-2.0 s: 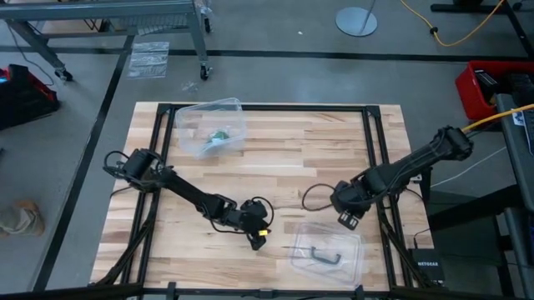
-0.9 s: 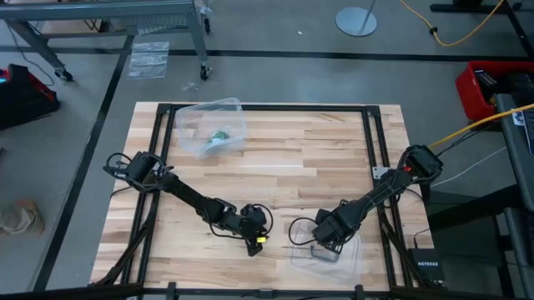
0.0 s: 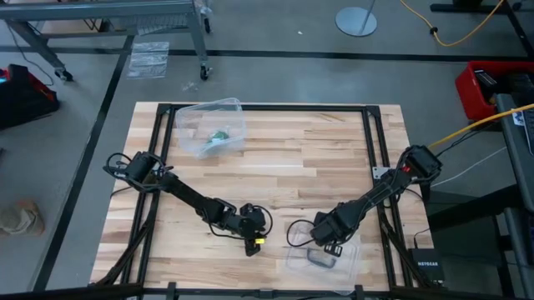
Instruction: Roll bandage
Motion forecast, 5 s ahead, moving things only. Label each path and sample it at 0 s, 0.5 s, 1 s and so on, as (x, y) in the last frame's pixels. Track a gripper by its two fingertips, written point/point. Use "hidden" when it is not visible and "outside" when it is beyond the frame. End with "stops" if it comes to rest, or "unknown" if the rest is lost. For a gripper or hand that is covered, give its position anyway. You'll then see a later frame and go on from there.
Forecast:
clear plastic lid with grey handle: (323, 257) (336, 240) (330, 239) (324, 236) (316, 230) (311, 224) (315, 213) stops
robot's left gripper: (265, 231)/(266, 237) (266, 226)/(267, 232) (268, 212)/(269, 219) (271, 198)/(272, 203) (275, 208)/(274, 210) (277, 212)/(276, 213) (272, 225)/(271, 226) (280, 220)/(279, 221) (284, 216)/(284, 217) (285, 199)/(285, 200) (246, 194)/(246, 195)
robot's right gripper: (337, 235)/(337, 234) (352, 208)/(352, 208) (344, 215)/(344, 215) (337, 218)/(337, 217) (330, 213)/(330, 213) (324, 205)/(324, 205) (320, 194)/(320, 194) (320, 193)/(320, 193) (338, 207)/(339, 204) (361, 202)/(365, 196) (352, 228)/(354, 223)

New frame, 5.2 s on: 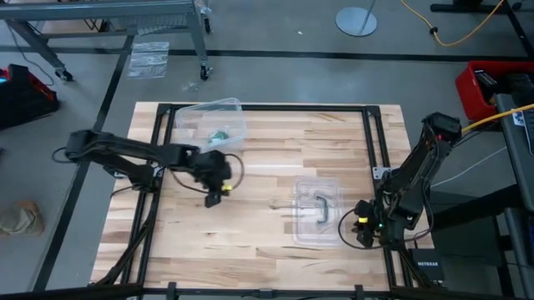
clear plastic lid with grey handle: (319, 211) (319, 211) (319, 211) (319, 211) (319, 211) (320, 212) (320, 213) (320, 214) (317, 217) (309, 227) (302, 227)
robot's right gripper: (352, 231)/(354, 226) (350, 234)/(352, 228) (352, 229)/(355, 225) (352, 229)/(355, 226) (347, 228)/(354, 223) (338, 226)/(347, 222) (341, 227)/(346, 224) (340, 232)/(344, 230) (339, 233)/(342, 231) (338, 232)/(338, 232) (329, 234)/(329, 234)

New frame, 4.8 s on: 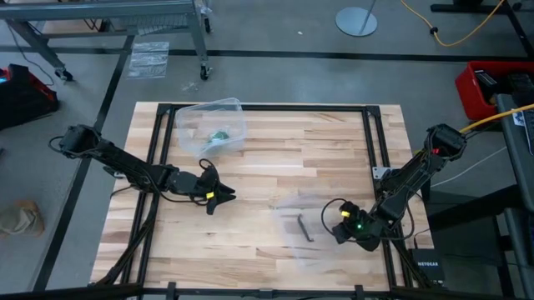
clear plastic lid with grey handle: (304, 228) (300, 225) (300, 212) (300, 213) (300, 222) stops
robot's left gripper: (235, 193)/(236, 198) (236, 193)/(237, 197) (239, 190)/(239, 193) (256, 194)/(256, 198) (280, 202)/(280, 206) (290, 211)/(288, 214) (297, 215)/(295, 219) (299, 221)/(295, 227) (302, 225)/(298, 230) stops
robot's right gripper: (332, 233)/(332, 233) (322, 231)/(322, 231) (316, 222)/(316, 222) stops

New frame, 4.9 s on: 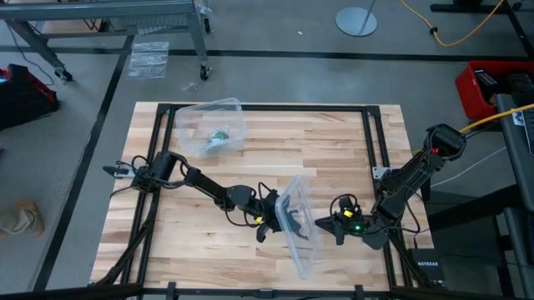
clear plastic lid with grey handle: (298, 226) (298, 221) (298, 216) (298, 212) (298, 210) (291, 202) (255, 165) (219, 129) (198, 116) stops
robot's left gripper: (300, 227)/(299, 228) (298, 226)/(298, 227) (299, 222)/(298, 223) (299, 215)/(299, 216) (299, 215)/(299, 216) (301, 205)/(300, 206) (273, 154)/(274, 155) (217, 125)/(218, 125) (197, 120)/(198, 120) (195, 123)/(196, 123) (195, 124)/(196, 125)
robot's right gripper: (314, 223)/(315, 223) (315, 226)/(315, 225) (325, 211)/(325, 210) (328, 199)/(328, 198) (330, 196)/(329, 195) (337, 185)/(337, 183) (340, 173)/(340, 171) (340, 173)/(340, 171) (339, 169)/(341, 167) (331, 188)/(332, 185) (310, 160)/(313, 156)

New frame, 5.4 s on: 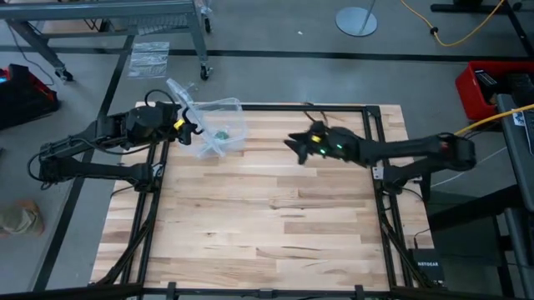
clear plastic lid with grey handle: (196, 118) (196, 121) (197, 123) (197, 124) (199, 124) (198, 125) (195, 127) (192, 133) (188, 145) (178, 140) (181, 144)
clear plastic box with supplies: (211, 128) (212, 129) (212, 130) (213, 131) (214, 144) (216, 152) (221, 154) (228, 157) stops
robot's left gripper: (196, 125)/(197, 125) (196, 127)/(197, 127) (195, 130)/(196, 130) (197, 132)/(197, 132) (202, 129)/(202, 129) (198, 130)/(198, 130) (198, 132)/(198, 132) (197, 140)/(197, 140) (187, 154)/(188, 154) (183, 146)/(183, 146) (171, 151)/(172, 151)
robot's right gripper: (285, 141)/(290, 136) (250, 126)/(255, 123) (240, 121)/(246, 118) (240, 125)/(247, 122) (242, 136)/(244, 135) (245, 138)/(246, 138) (247, 135)/(249, 133) (252, 137)/(254, 135) (253, 135)/(255, 132) (261, 130)/(263, 127) (265, 149)/(268, 145)

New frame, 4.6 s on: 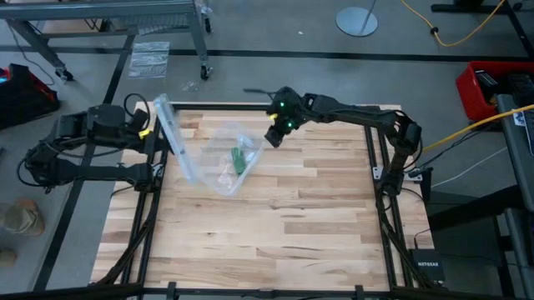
clear plastic lid with grey handle: (175, 138) (183, 146) (194, 150) (209, 150) (217, 149) (218, 147) (219, 144) stops
clear plastic box with supplies: (230, 158) (230, 158) (228, 157) (222, 154) (219, 152) (219, 150) (219, 146) stops
robot's left gripper: (178, 145)/(178, 145) (175, 152)/(176, 152) (195, 156)/(196, 157) (205, 154)/(206, 155) (210, 155)/(211, 155) (211, 151)/(211, 152) (211, 147)/(212, 148) (213, 148)/(213, 149) (211, 142)/(212, 143) stops
robot's right gripper: (264, 136)/(266, 133) (265, 148)/(268, 144) (262, 147)/(265, 144) (252, 152)/(254, 149) (249, 154)/(251, 150) (251, 141)/(254, 137) (256, 135)/(259, 131) (257, 134)/(259, 130) (255, 142)/(257, 138) (259, 128)/(262, 124) (255, 105)/(258, 102)

